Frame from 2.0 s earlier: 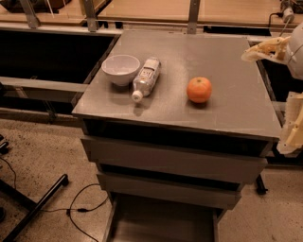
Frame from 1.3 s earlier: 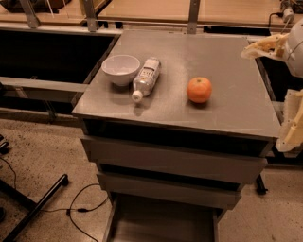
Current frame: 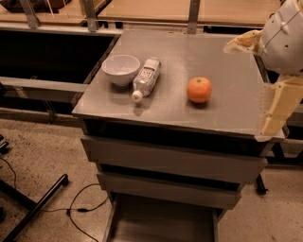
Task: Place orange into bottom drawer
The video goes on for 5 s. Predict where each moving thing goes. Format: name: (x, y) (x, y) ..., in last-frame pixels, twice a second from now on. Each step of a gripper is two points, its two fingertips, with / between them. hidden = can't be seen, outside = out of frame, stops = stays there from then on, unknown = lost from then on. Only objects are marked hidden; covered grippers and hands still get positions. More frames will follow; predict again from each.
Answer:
robot gripper: (225, 50)/(260, 138) (223, 56)/(246, 138) (221, 58)/(240, 133) (219, 57)/(237, 126) (217, 57)/(235, 118) (212, 58)/(229, 115) (207, 59)/(223, 111) (206, 63)/(221, 111) (205, 64)/(220, 112) (204, 66)/(218, 112) (202, 72)/(215, 112)

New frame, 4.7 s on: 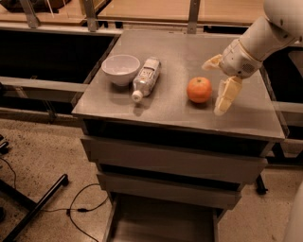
orange: (199, 90) (199, 90) (199, 91) (199, 94) (201, 90) (205, 82) (212, 78) (218, 79) (221, 87) (220, 100) (217, 116)
robot gripper: (203, 67)/(218, 113) (202, 74)/(213, 112) (202, 79)/(210, 110) (202, 82)/(208, 108) (204, 78)/(210, 102) (209, 69)/(214, 94) (216, 64)/(221, 91) (222, 64)/(228, 93) (225, 70)/(232, 101) (224, 82)/(232, 115) (221, 96)/(230, 132)

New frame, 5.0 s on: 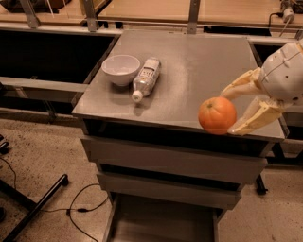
orange: (217, 116) (212, 133) (209, 148) (206, 161) (203, 172) (198, 177) (196, 181) (198, 185) (201, 179) (205, 168) (194, 180)
robot gripper: (221, 96)/(230, 132) (215, 113)/(225, 149) (212, 129)/(221, 163) (210, 142)/(218, 175) (207, 154)/(214, 184) (202, 162)/(208, 189) (201, 167)/(205, 192) (202, 170)/(206, 193) (206, 164)/(209, 187) (211, 153)/(213, 177) (213, 146)/(215, 173)

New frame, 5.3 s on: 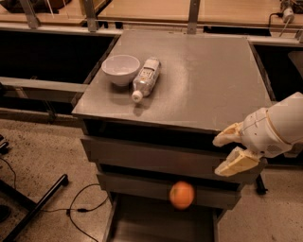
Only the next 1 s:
orange: (182, 195) (128, 235) (127, 240)
robot gripper: (214, 143)/(216, 172) (219, 117)/(229, 190) (216, 114)/(226, 188)

